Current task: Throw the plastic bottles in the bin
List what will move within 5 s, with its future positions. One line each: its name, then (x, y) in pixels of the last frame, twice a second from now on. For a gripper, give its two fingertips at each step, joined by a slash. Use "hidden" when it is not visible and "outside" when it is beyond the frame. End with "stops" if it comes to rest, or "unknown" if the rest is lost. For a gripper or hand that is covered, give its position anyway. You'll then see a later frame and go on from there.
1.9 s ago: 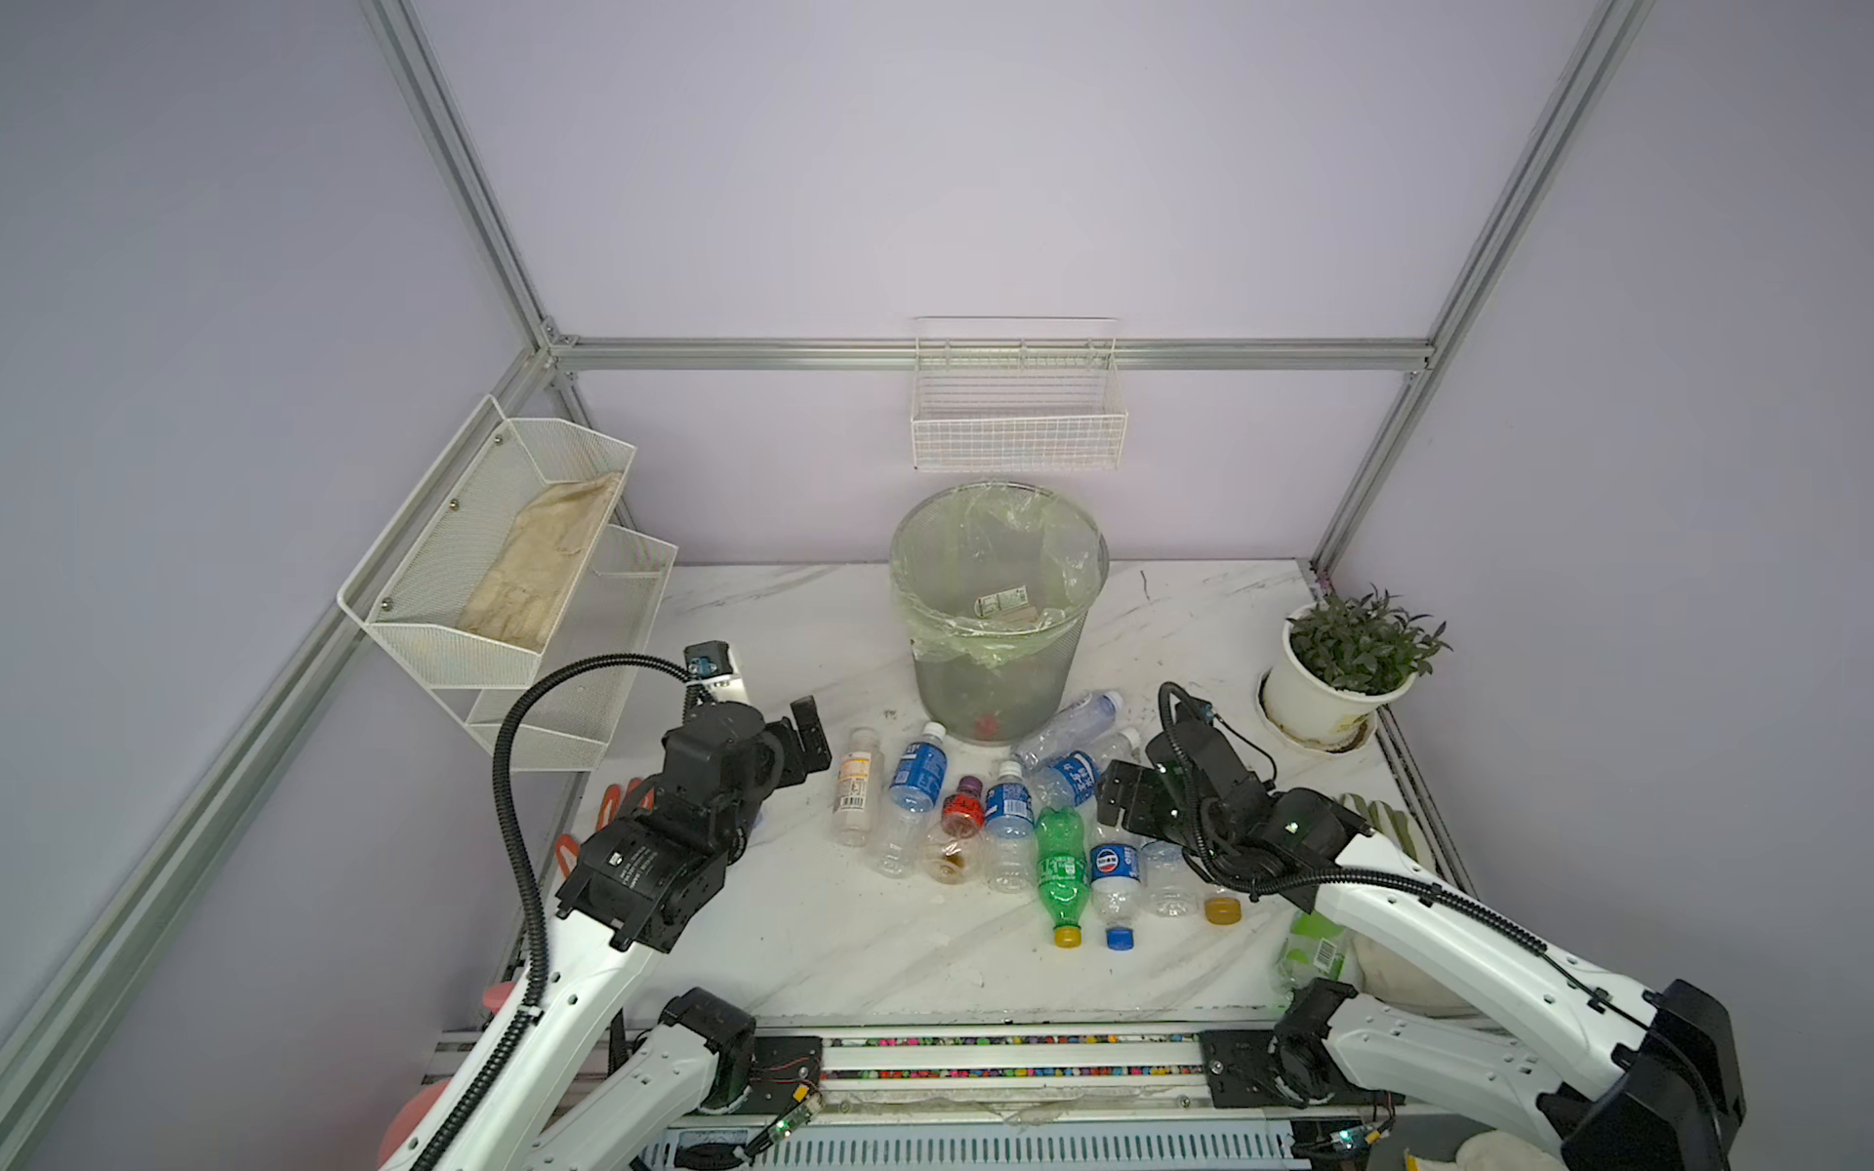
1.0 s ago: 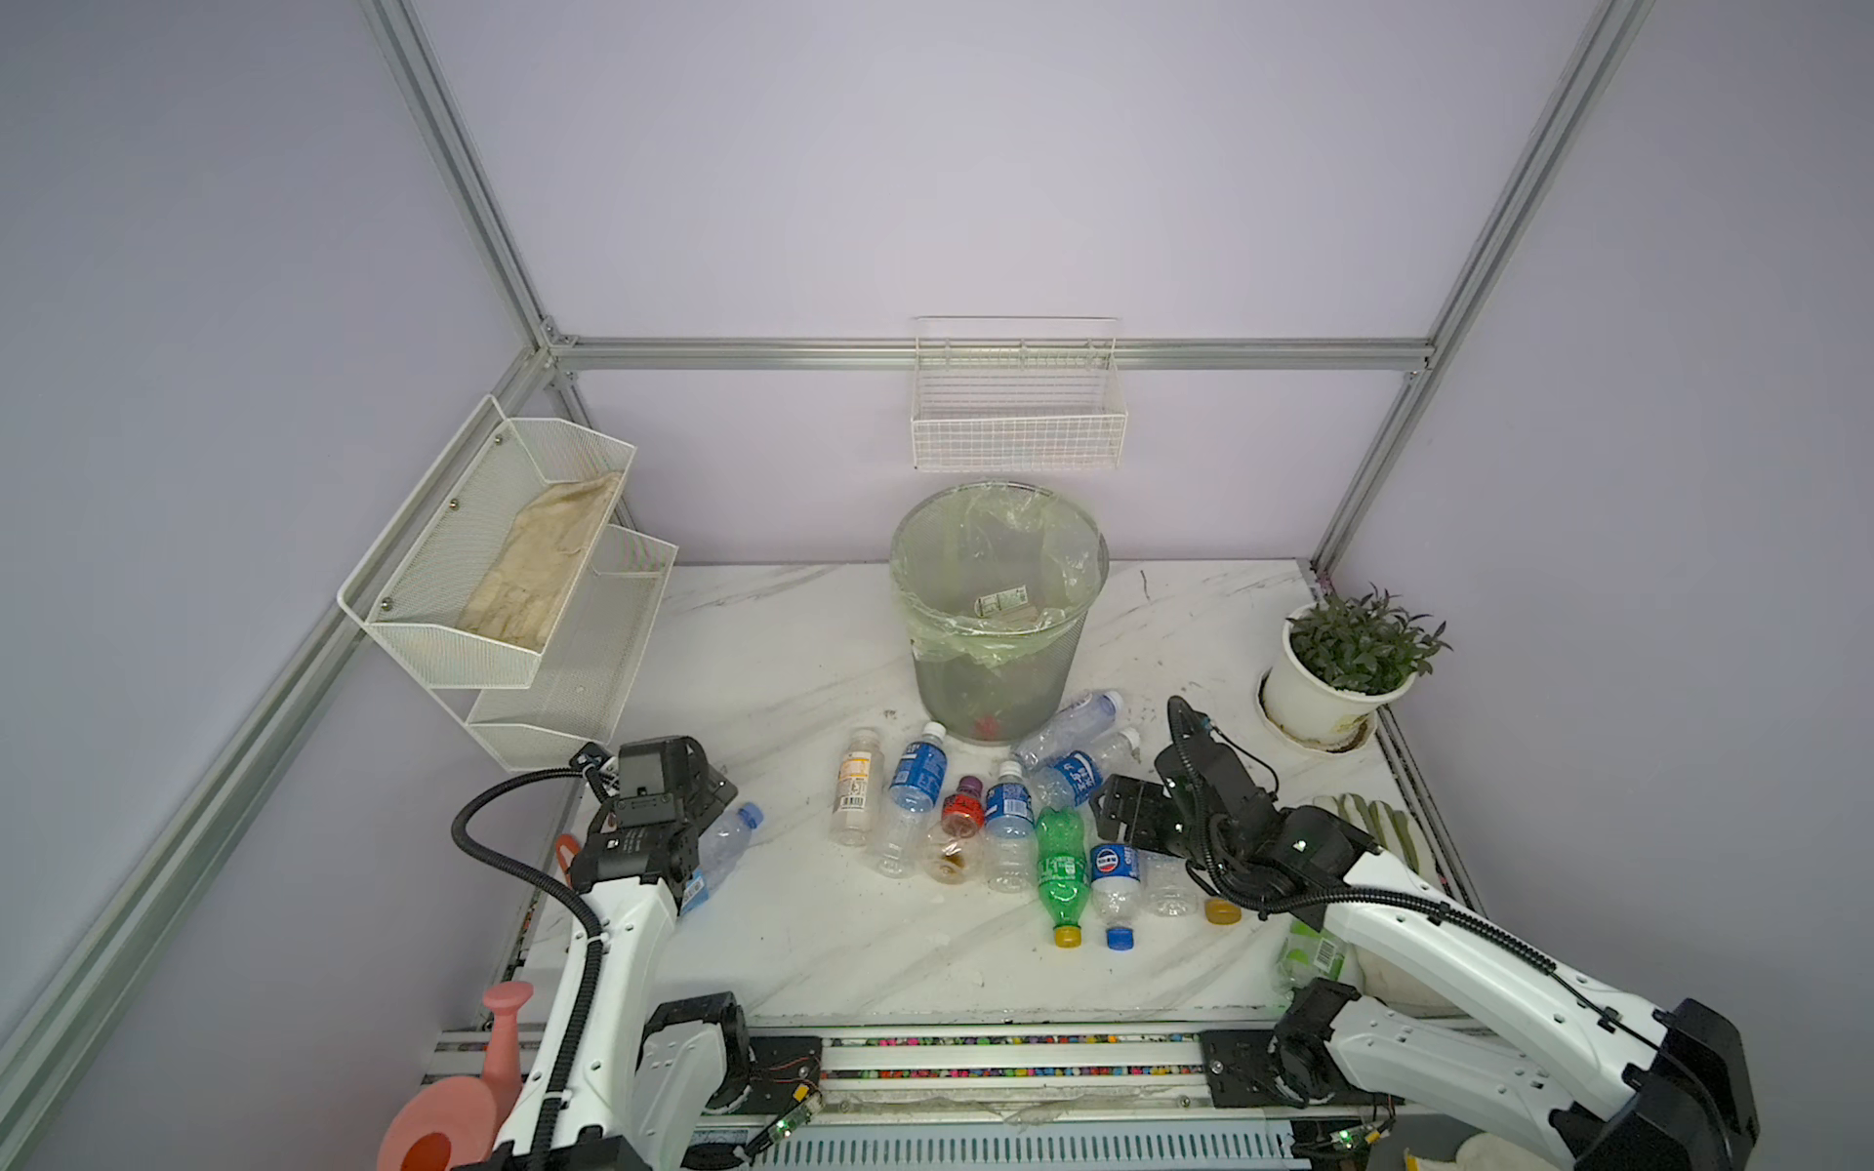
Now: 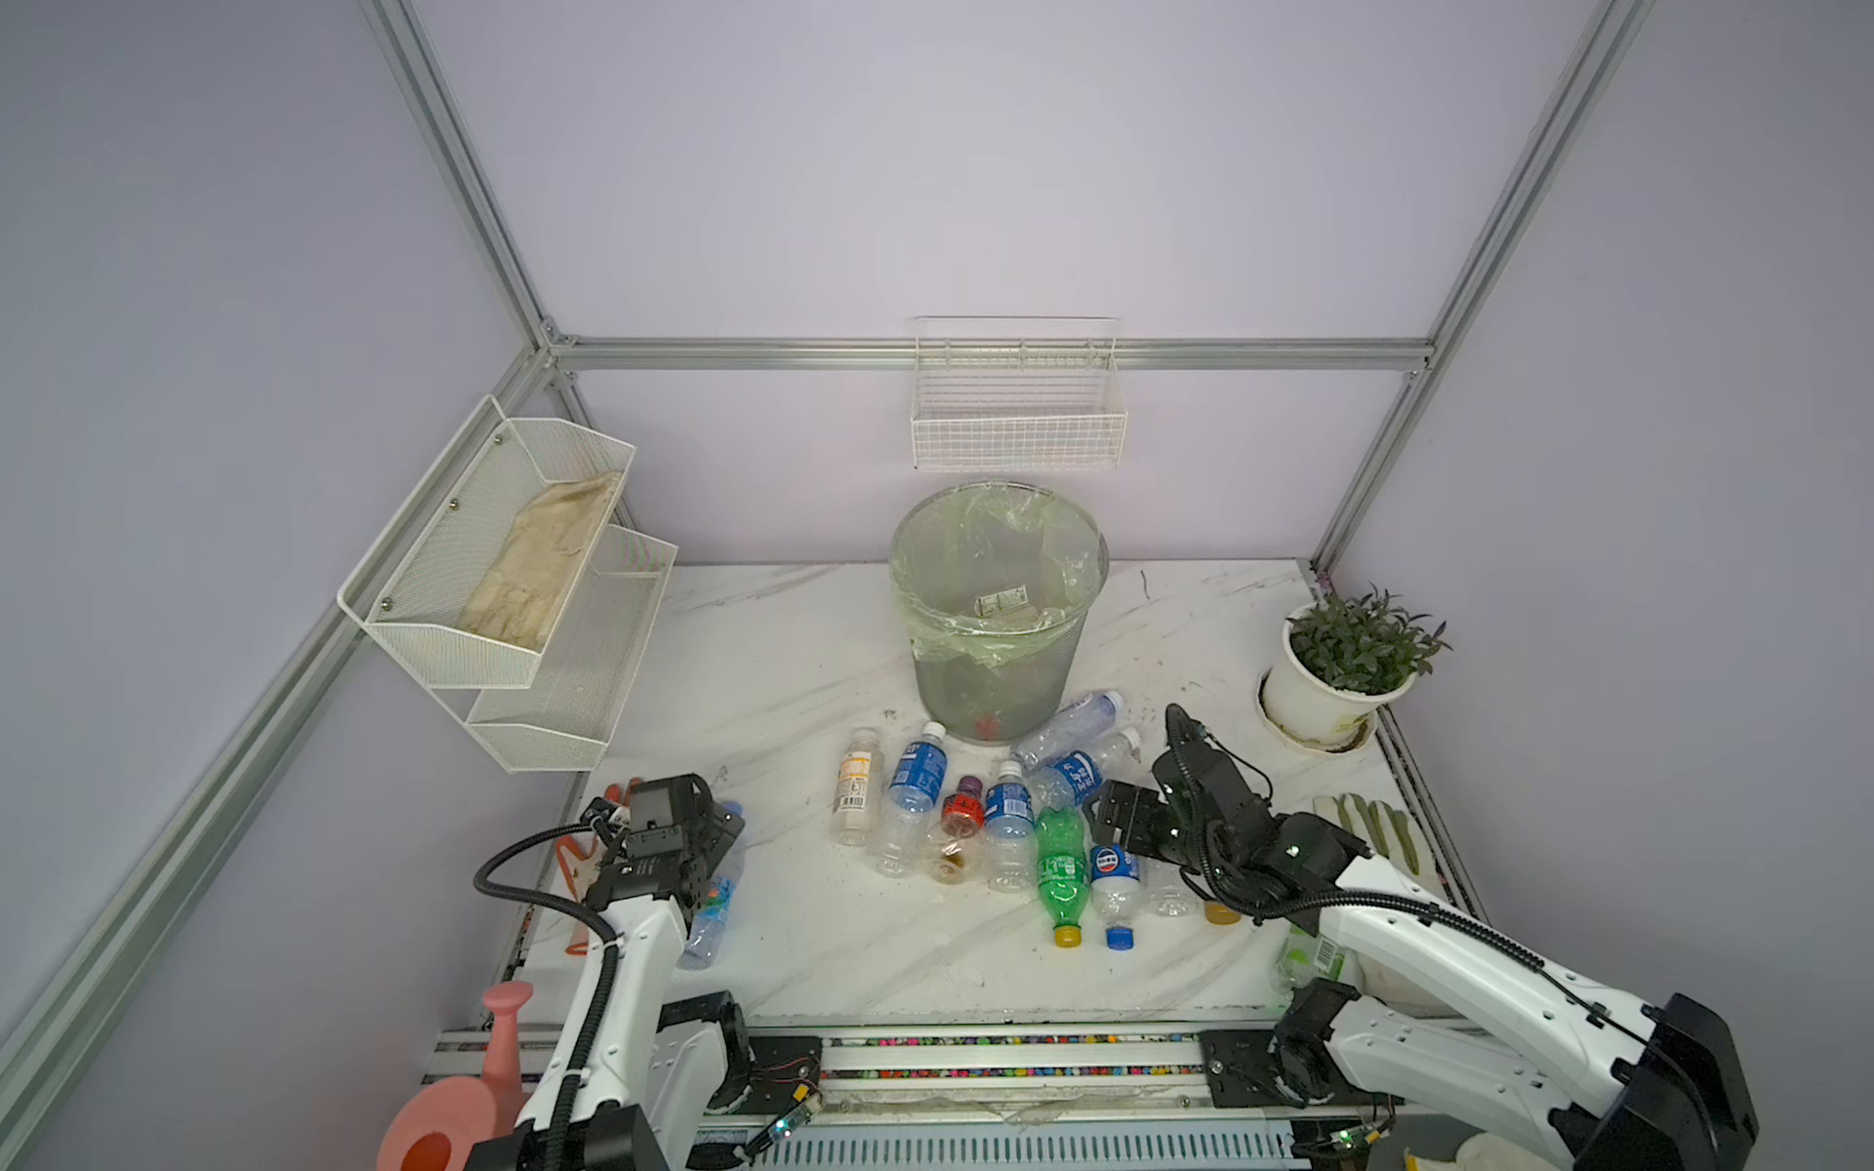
clear water bottle with blue cap: (712, 884) (723, 893) (750, 872) (754, 811) (754, 722) (795, 604) (879, 509) (968, 507) (1002, 590) (992, 616) (987, 632)
robot's left gripper: (663, 892)/(713, 822) (694, 898)/(745, 834) (727, 864)/(755, 833) (746, 821)/(777, 793) (743, 708)/(775, 684) (783, 576)/(814, 560) (881, 477)/(915, 470) (959, 441)/(995, 436) (989, 454)/(1069, 459) (918, 414)/(1009, 422) (873, 512)/(960, 522)

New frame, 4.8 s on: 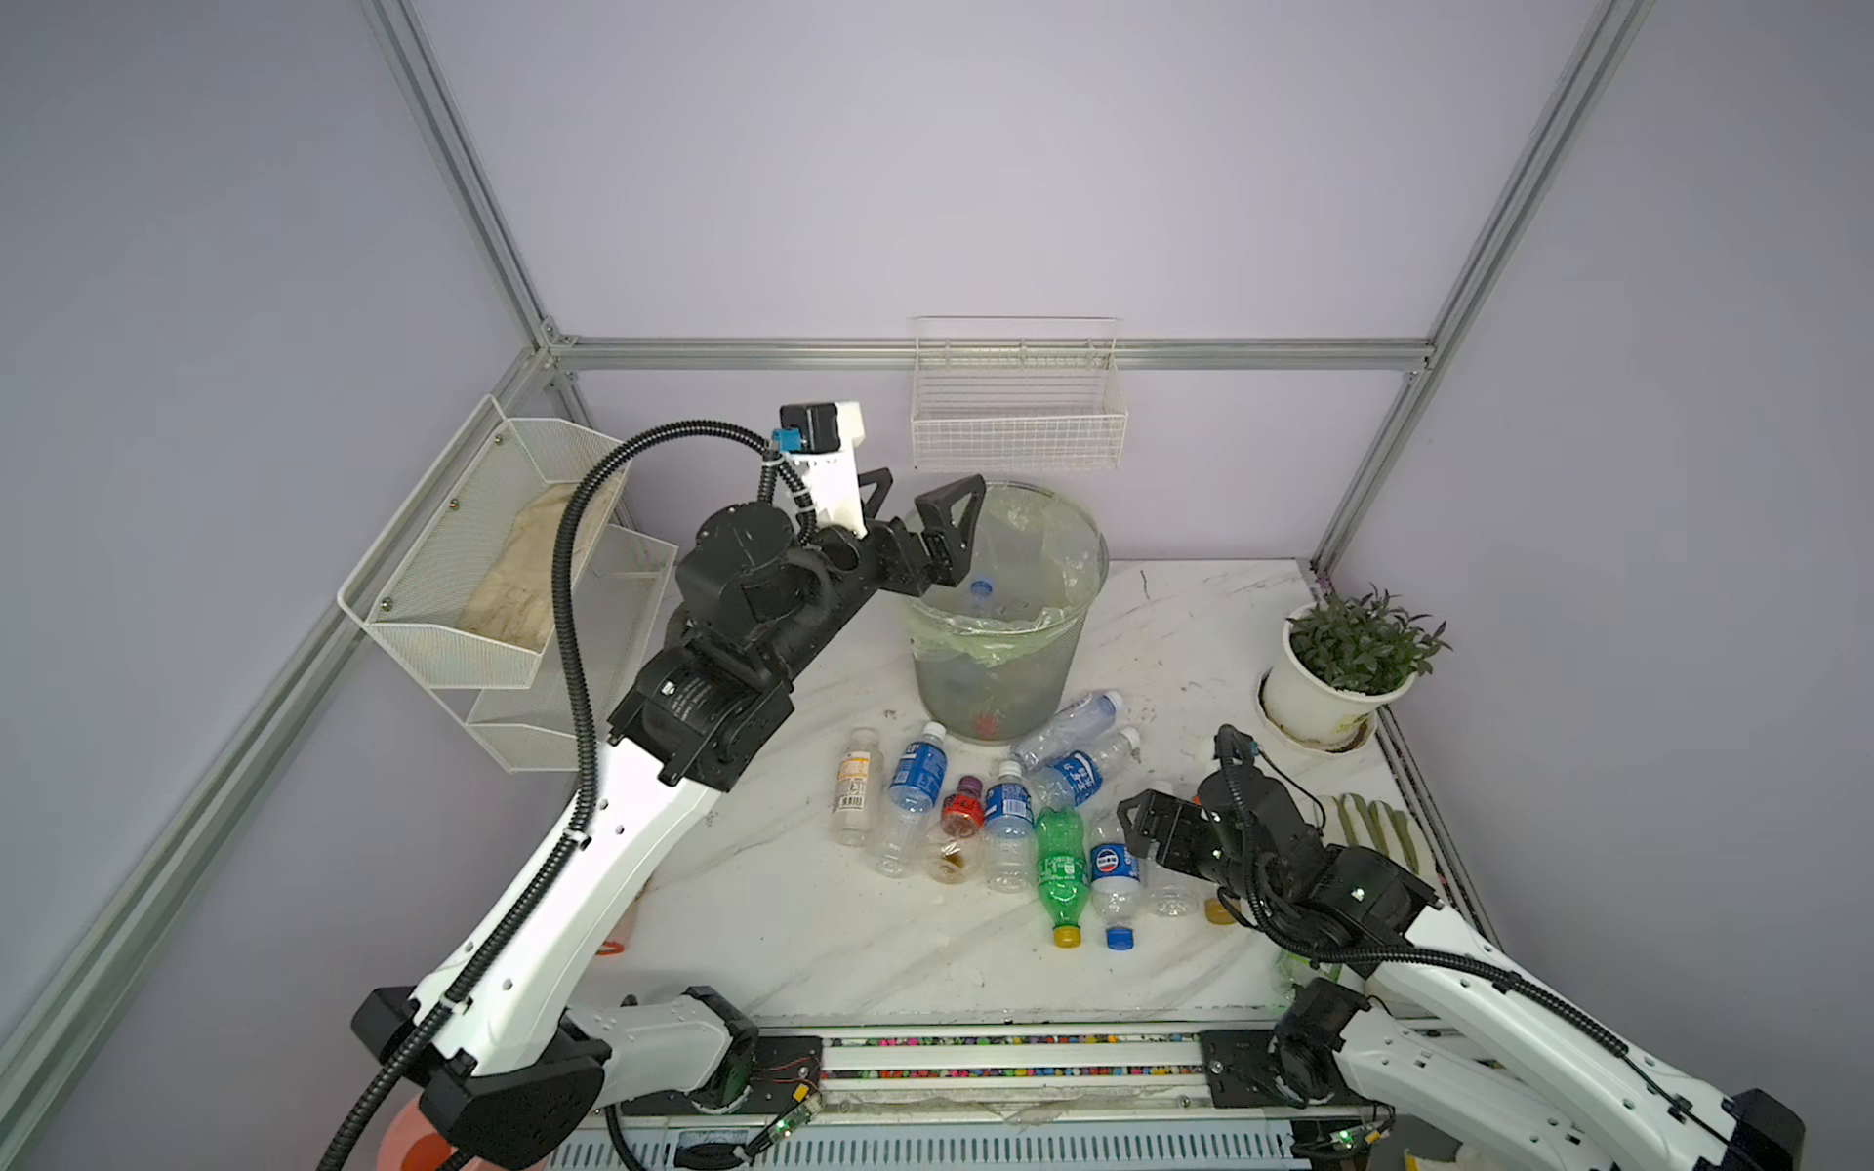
clear bottle with white and yellow label: (855, 785) (855, 785) (855, 785) (855, 785) (855, 785) (855, 785) hidden hidden hidden (831, 741) (789, 729)
blue-label Pocari Sweat bottle: (911, 796) (911, 796) (911, 796) (911, 796) (911, 796) (911, 796) (905, 791) (899, 785) (887, 774) (876, 764) (870, 767)
white-capped water bottle: (1165, 849) (1165, 849) (1165, 849) (1165, 849) (1165, 849) (1165, 856) (1151, 866) (1133, 875) stops
robot's left gripper: (891, 473)/(980, 482) (855, 591)/(938, 601) (852, 743)/(922, 751) (892, 827)/(956, 841) (920, 858)/(990, 882) (952, 856)/(1026, 893) (906, 816)/(986, 843) (897, 771)/(975, 779) (876, 766)/(950, 767) (829, 755)/(899, 740) (768, 738)/(833, 708)
robot's right gripper: (1121, 808)/(1186, 830) (1118, 815)/(1185, 837) (1165, 811)/(1234, 856) (1202, 790)/(1271, 841) (1188, 795)/(1258, 840) (1186, 808)/(1256, 851) (1186, 825)/(1256, 865) (1184, 817)/(1228, 845) (1192, 815)/(1230, 841) (1209, 803)/(1245, 828) (1215, 797)/(1249, 822)

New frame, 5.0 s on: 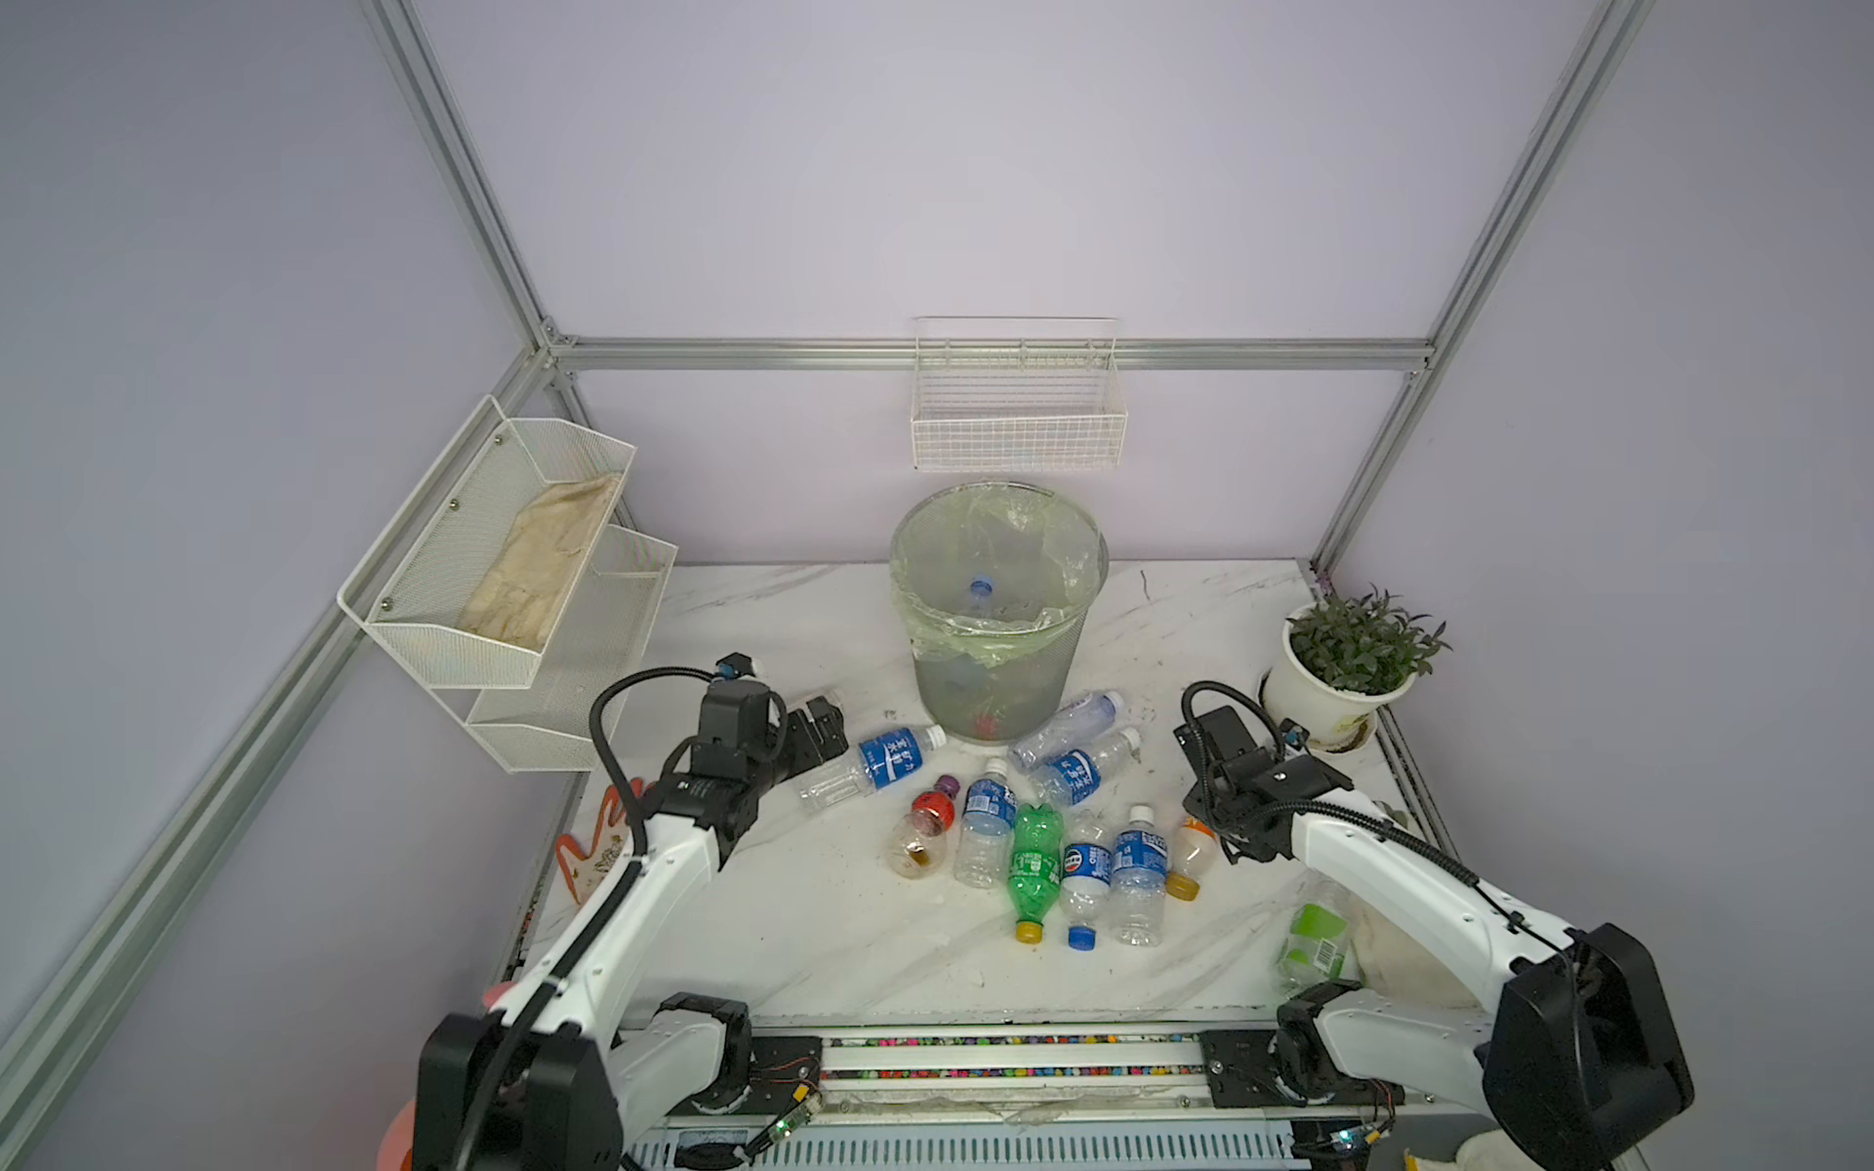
clear bottle with white and yellow label: (791, 732) (773, 688) (767, 697) (775, 712) (784, 728) (792, 733) (792, 719) (788, 637) (783, 504) (771, 452) (756, 429)
robot's left gripper: (772, 743)/(837, 714) (763, 641)/(826, 623) (741, 669)/(805, 655) (754, 690)/(819, 675) (758, 715)/(824, 700) (783, 716)/(816, 711) (780, 714)/(811, 709) (781, 636)/(812, 630) (783, 480)/(819, 482) (703, 411)/(750, 435) (727, 409)/(770, 430)

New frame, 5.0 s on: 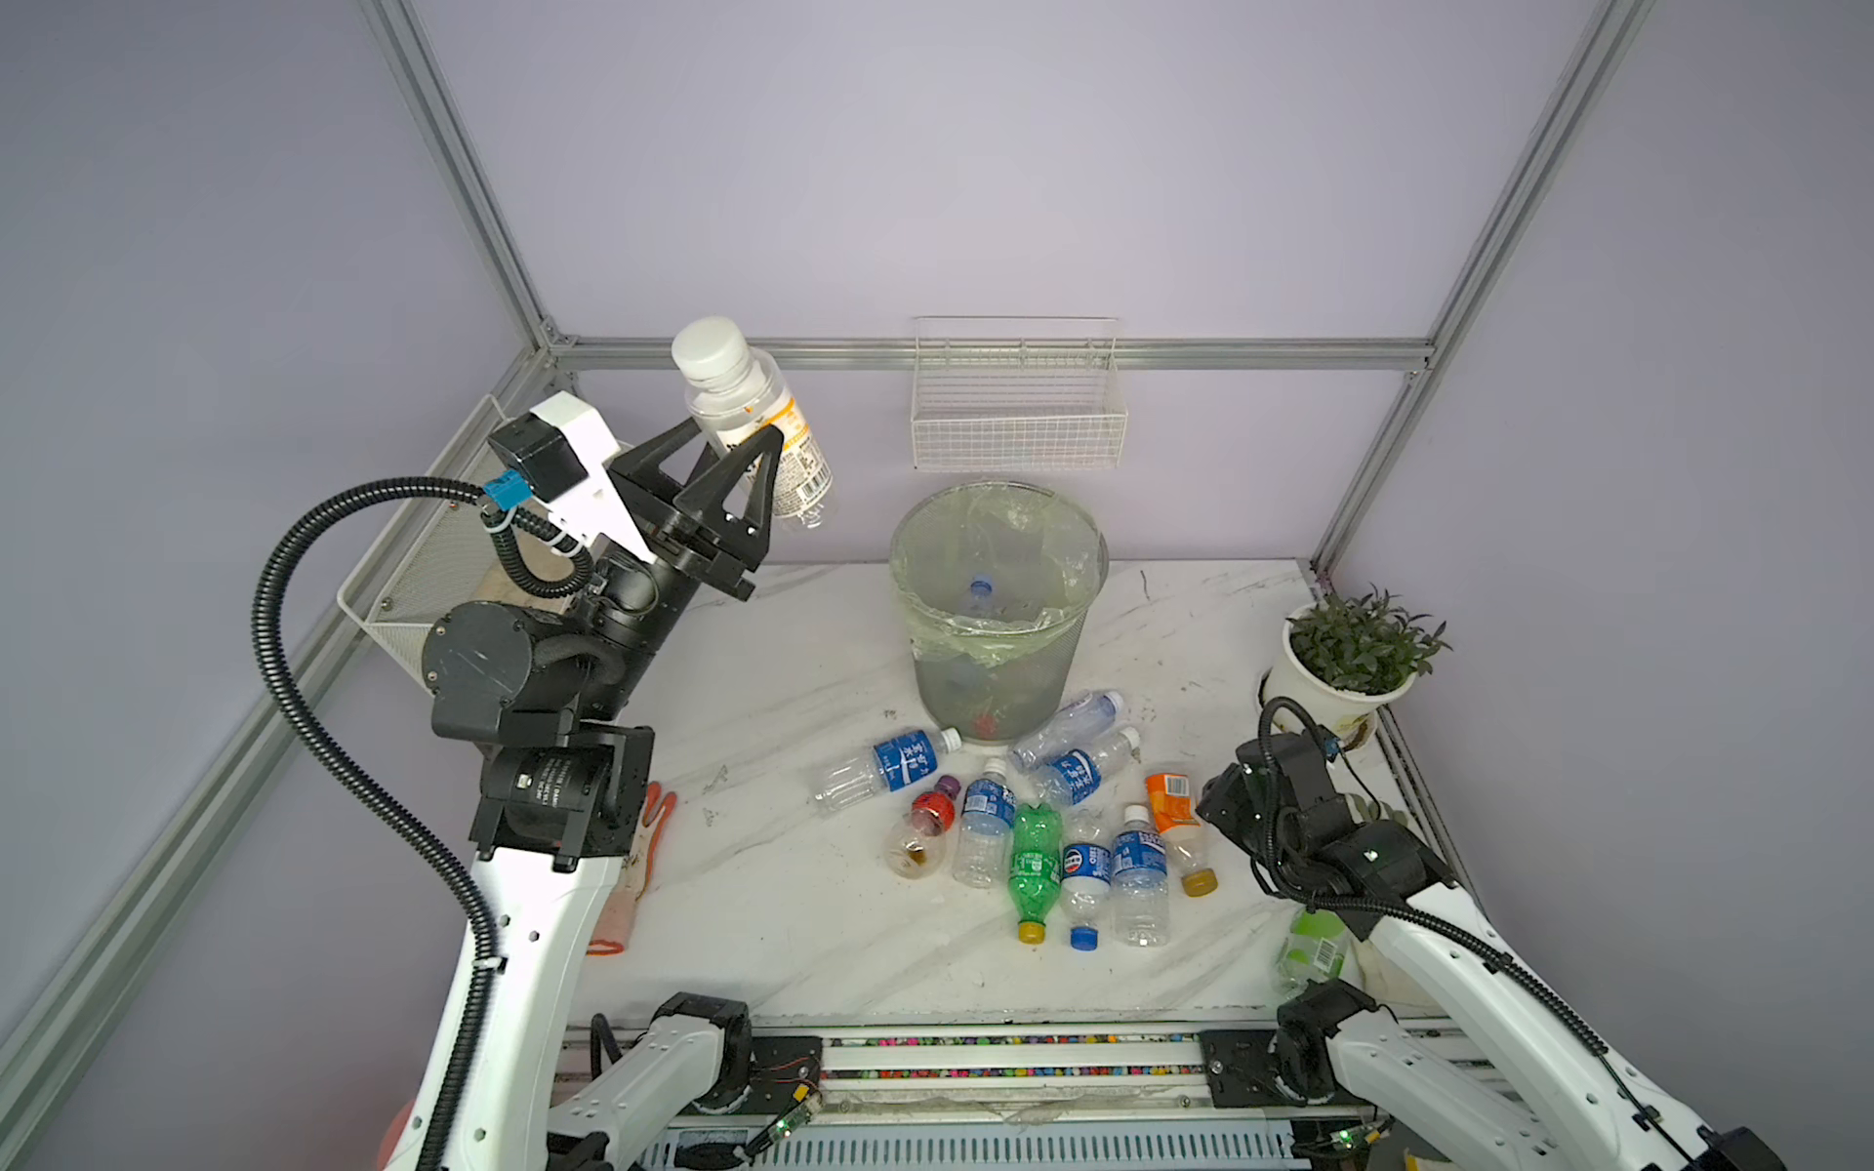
clear bottle with white and yellow label: (755, 427) (836, 422) (952, 501) (999, 613) (1004, 629) stops
robot's left gripper: (728, 408)/(770, 430) (819, 401)/(853, 418) (959, 441)/(988, 454) (958, 433)/(1037, 472) (902, 401)/(995, 454) (868, 521)/(955, 574) (843, 624)/(923, 664) (796, 722)/(877, 748) (788, 751)/(870, 759) (784, 740)/(852, 719) (815, 699)/(879, 685)
robot's right gripper: (1210, 785)/(1247, 816) (1209, 784)/(1247, 815) (1205, 783)/(1242, 815) (1209, 779)/(1245, 811) (1196, 775)/(1244, 814) (1175, 784)/(1225, 812) (1134, 789)/(1183, 806) (1030, 775)/(1080, 782) (983, 807)/(1036, 811) (984, 803)/(1037, 809) (1004, 802)/(1056, 810)

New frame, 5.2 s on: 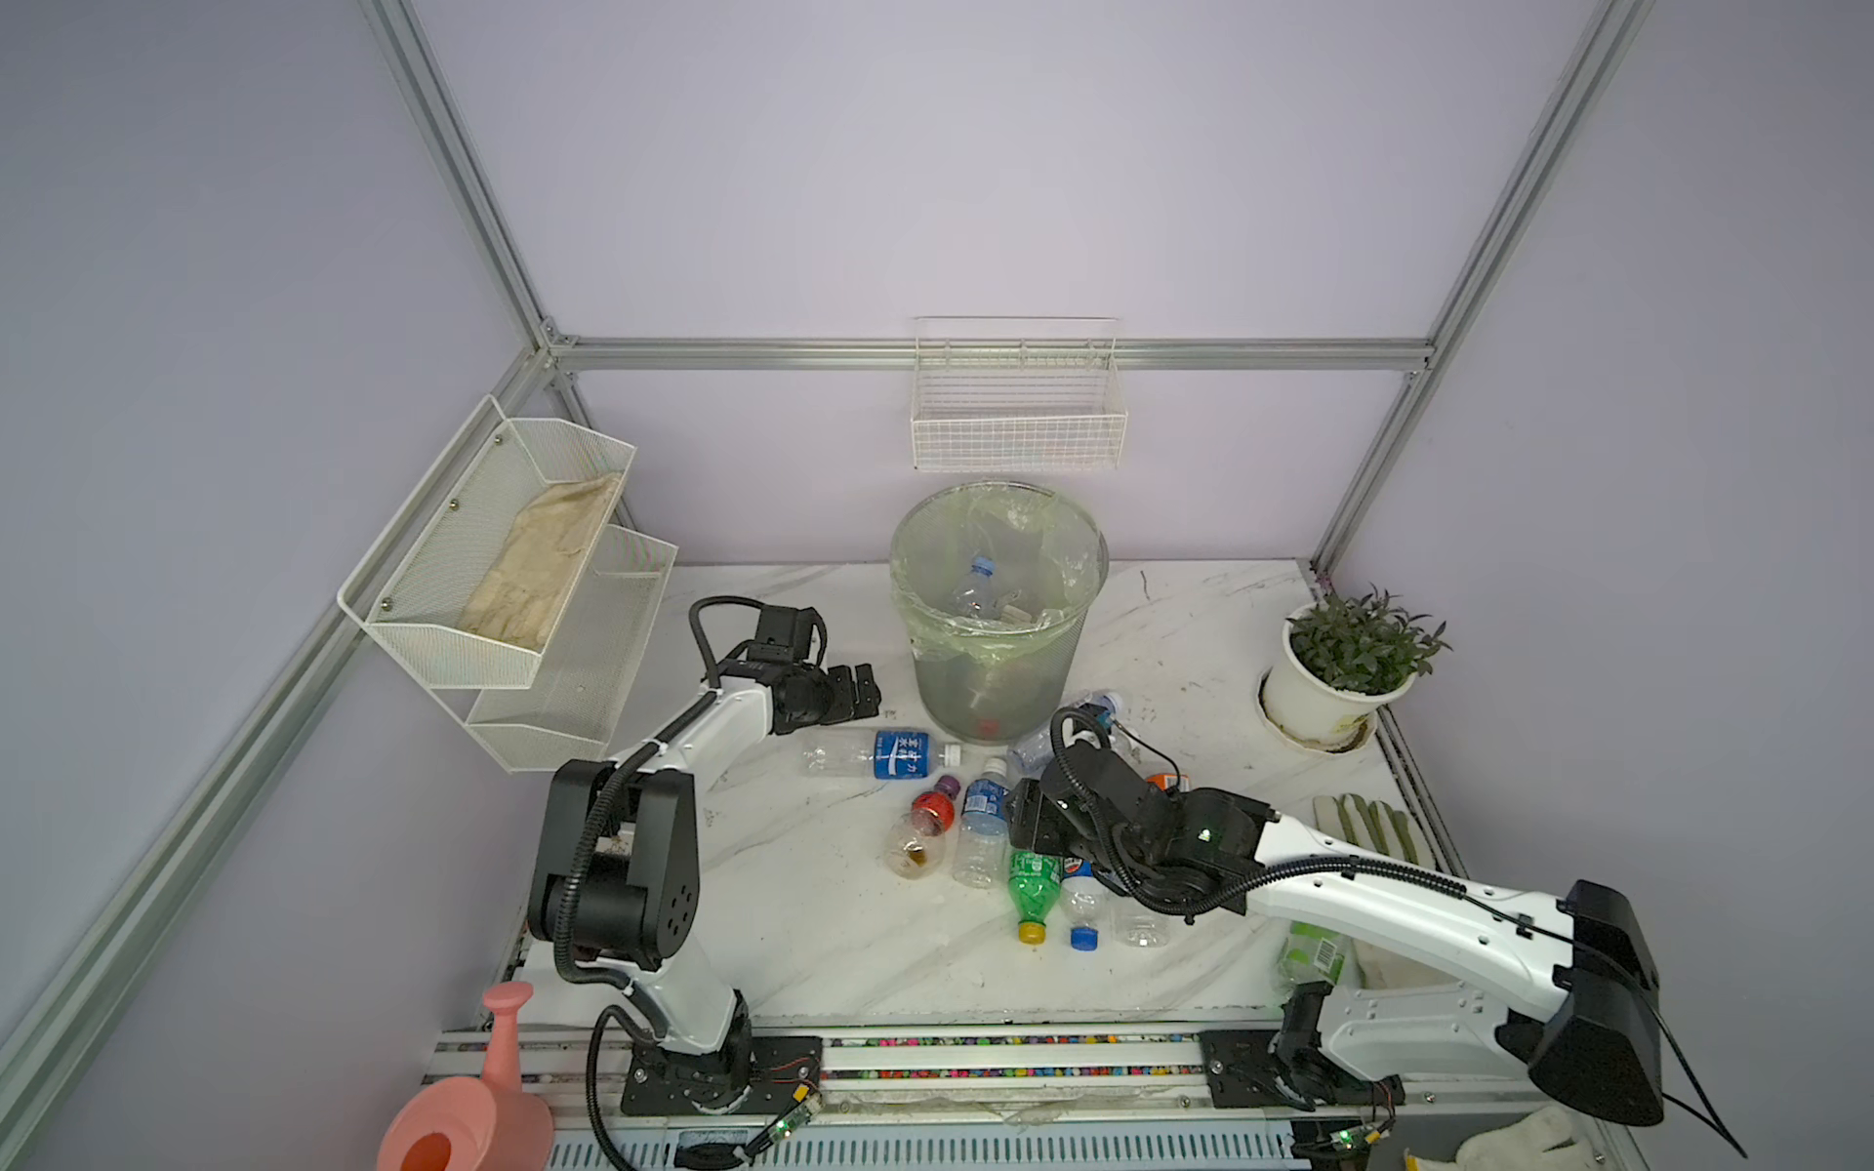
blue-label Pocari Sweat bottle: (881, 755) (883, 766) (883, 772) (884, 772) (883, 772) (870, 766) (854, 740) (832, 635) (823, 545) (865, 515) (931, 492)
robot's left gripper: (815, 709)/(878, 696) (817, 727)/(880, 713) (814, 764)/(879, 749) (825, 772)/(891, 760) (832, 789)/(896, 779) (838, 793)/(887, 787) (834, 772)/(869, 768) (825, 688)/(860, 686) (806, 558)/(839, 574) (841, 536)/(871, 552) (924, 484)/(953, 497)

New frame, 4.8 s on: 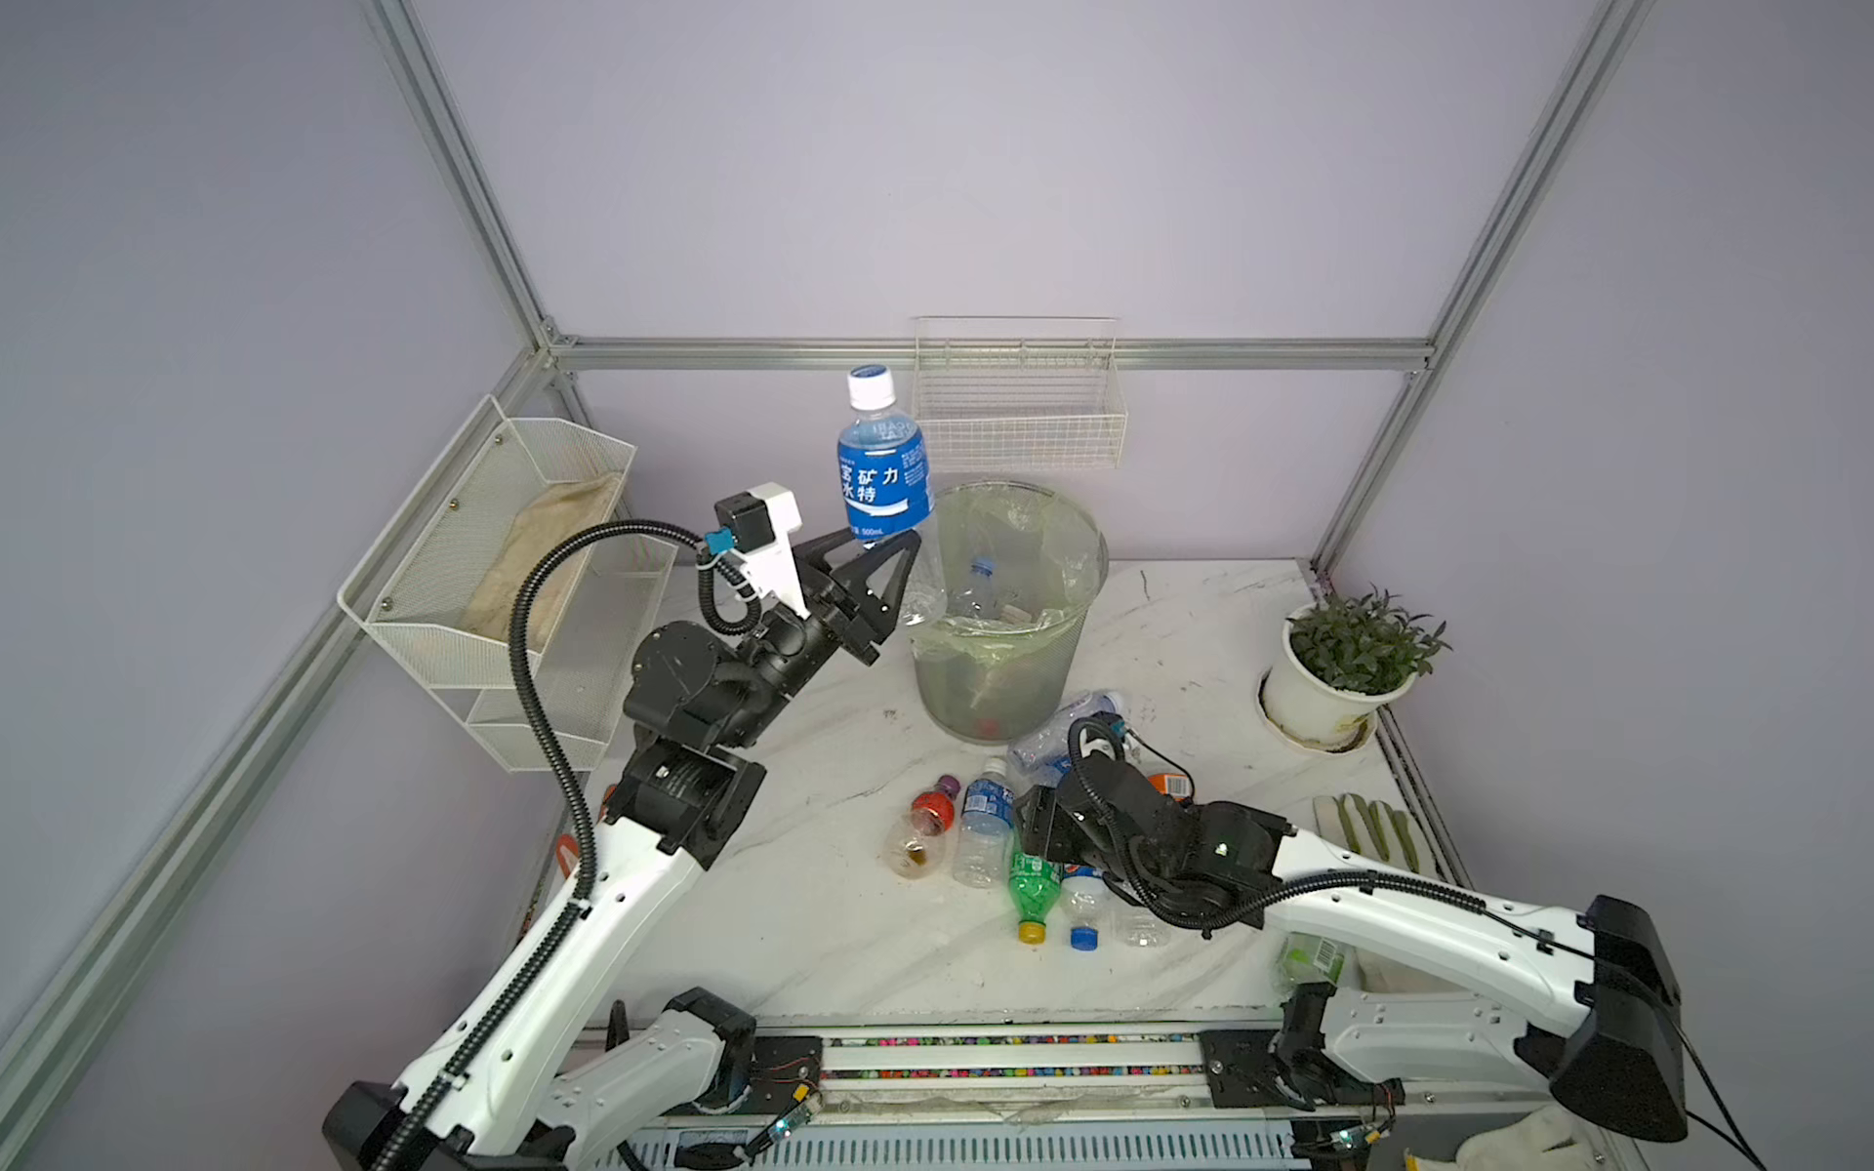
blue-label Pocari Sweat bottle: (890, 498) (993, 527) (1020, 595) hidden hidden (990, 606) (970, 602) stops
robot's left gripper: (884, 521)/(913, 535) (977, 462)/(1037, 481) (960, 476)/(1039, 506) (1001, 503)/(1081, 549) (1031, 560)/(1101, 607) (955, 520)/(1032, 545) (935, 499)/(1016, 516) (908, 500)/(994, 519) (815, 542)/(911, 564) (747, 634)/(845, 651) (718, 668)/(817, 684)
robot's right gripper: (1014, 807)/(1066, 815) (1023, 803)/(1075, 813) (1028, 802)/(1080, 812) (1027, 803)/(1079, 812) (1027, 803)/(1079, 812) (1037, 802)/(1088, 813) (1037, 806)/(1089, 817) (1031, 812)/(1084, 822) (1004, 827)/(1057, 833) (961, 834)/(1017, 836) (958, 835)/(1009, 836)

